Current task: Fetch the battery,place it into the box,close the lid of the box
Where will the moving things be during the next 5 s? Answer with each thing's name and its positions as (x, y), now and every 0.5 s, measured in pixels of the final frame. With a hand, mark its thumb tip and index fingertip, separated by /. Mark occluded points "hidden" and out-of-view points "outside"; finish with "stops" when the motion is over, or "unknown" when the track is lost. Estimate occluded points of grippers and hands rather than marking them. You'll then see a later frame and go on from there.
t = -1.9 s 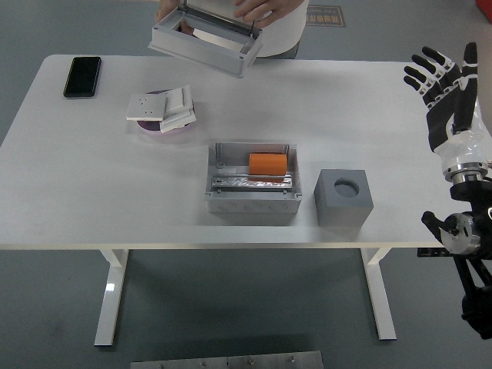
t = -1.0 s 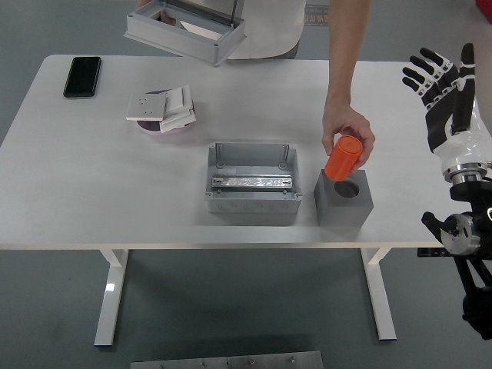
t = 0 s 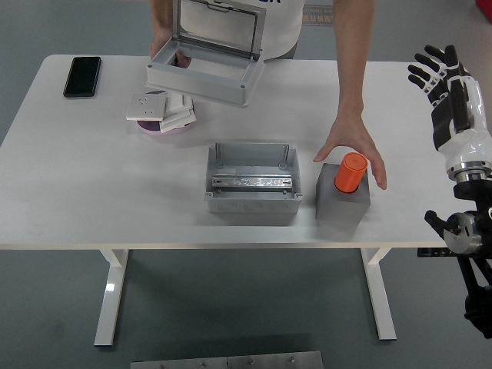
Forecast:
grey box cover frame: (206, 72) (216, 94) (254, 138) (253, 164) (255, 170) stops
transparent hinged lid: (219, 25) (225, 45) (254, 88) (253, 117) (255, 125) stops
black and white robot hand: (450, 47)/(427, 48) (444, 50)/(425, 49) (422, 56)/(417, 49) (386, 82)/(407, 54) (373, 95)/(393, 63) (357, 109)/(376, 77) (346, 122)/(364, 92) (342, 133)/(360, 105) (344, 140)/(364, 113) (346, 144)/(369, 117) (337, 155)/(358, 131)
human hand on the left: (168, 47)/(183, 66) (171, 78)/(189, 92) (196, 136)/(198, 152) (197, 130)/(201, 167) (204, 138)/(205, 174) (206, 136)/(205, 172) (207, 133)/(206, 169) (214, 94)/(209, 127) (230, 64)/(220, 85) (226, 66)/(218, 89) (219, 62)/(215, 86)
human hand on the right: (315, 161)/(381, 185) (314, 143)/(359, 151) (274, 101)/(306, 136) (271, 125)/(304, 162) (272, 131)/(303, 172) (275, 131)/(304, 172) (279, 130)/(304, 167) (278, 111)/(304, 135) (271, 68)/(279, 97) stops

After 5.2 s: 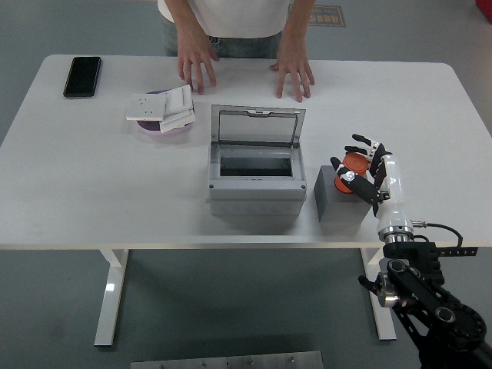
orange cylindrical battery: (351, 173) (349, 174) (349, 175) (350, 174) (350, 174) (349, 174) (348, 176) (349, 178) (351, 175) (354, 162) (348, 141)
black and white robot hand: (333, 159)/(354, 136) (324, 161)/(343, 138) (322, 161)/(341, 138) (336, 157)/(341, 140) (338, 156)/(338, 143) (336, 156)/(336, 144) (336, 160)/(335, 147) (337, 161)/(336, 149) (338, 157)/(336, 146) (339, 144)/(337, 133) (329, 125)/(326, 113)
human hand on the left: (217, 60)/(214, 85) (214, 54)/(214, 80) stops
human hand on the right: (271, 68)/(279, 97) (271, 68)/(279, 98) (271, 68)/(279, 98) (271, 68)/(279, 98) (271, 68)/(279, 98) (271, 68)/(279, 98) (271, 68)/(279, 98) (268, 69)/(280, 98) (277, 83)/(295, 109) (284, 94)/(306, 121) (281, 92)/(300, 117)

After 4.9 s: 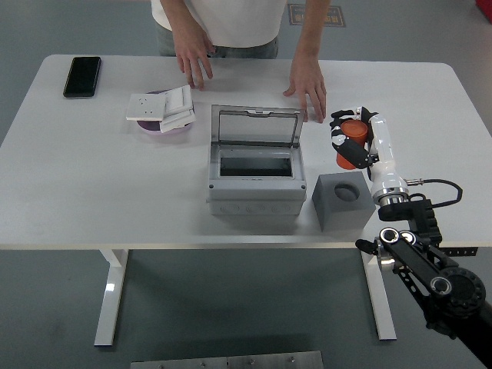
orange cylindrical battery: (352, 145) (331, 128) (303, 139) (284, 148) (278, 150) (268, 157) (265, 157) (263, 157) (273, 164) stops
black and white robot hand: (335, 128)/(332, 115) (306, 117)/(301, 106) (277, 134)/(272, 124) (259, 149)/(254, 138) (254, 151)/(248, 141) (244, 163)/(238, 151) (242, 164)/(234, 154) (239, 164)/(230, 148) (237, 170)/(227, 148) (230, 159)/(226, 129) (233, 131)/(230, 101)
human hand on the left: (214, 52)/(211, 77) (214, 52)/(211, 77) (222, 82)/(214, 97) (222, 136)/(212, 139) stops
human hand on the right: (284, 94)/(305, 121) (266, 84)/(278, 102) (258, 114)/(274, 128) (284, 128)/(302, 144) (288, 131)/(304, 146) (288, 135)/(302, 146) (287, 135)/(301, 146) (287, 135)/(301, 146) (287, 135)/(301, 146) (292, 134)/(307, 147) (305, 131)/(316, 154)

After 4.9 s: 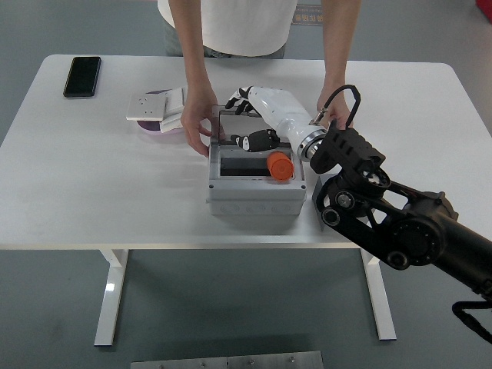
orange cylindrical battery: (280, 165) (264, 166) hidden hidden hidden hidden hidden hidden hidden hidden hidden
transparent hinged lid: (258, 126) (258, 126) (258, 126) (258, 126) (258, 127) (258, 134) (258, 140) (257, 152) (257, 161) stops
black and white robot hand: (232, 138)/(227, 107) (234, 103)/(241, 75) (236, 81)/(252, 73) (240, 88)/(257, 84) (235, 107)/(253, 100) (228, 116)/(246, 106) (225, 123)/(242, 114) (224, 136)/(242, 128) (241, 123)/(259, 116) (310, 72)/(314, 76) (382, 56)/(369, 72)
human hand on the right: (315, 128)/(327, 149) (266, 145)/(270, 175) (274, 127)/(295, 145) (284, 135)/(300, 136) (287, 137)/(299, 135) stops

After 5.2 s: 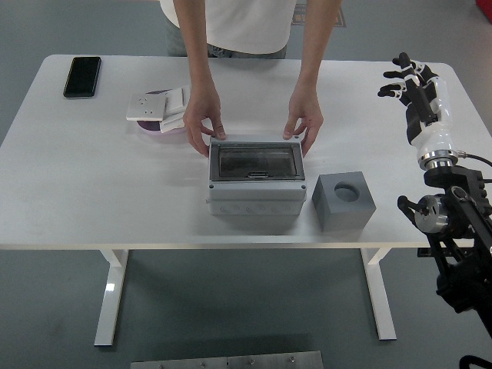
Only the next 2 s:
black and white robot hand: (403, 55)/(385, 75) (394, 57)/(378, 75) (381, 75)/(367, 90) (401, 78)/(391, 90) (425, 72)/(432, 63)

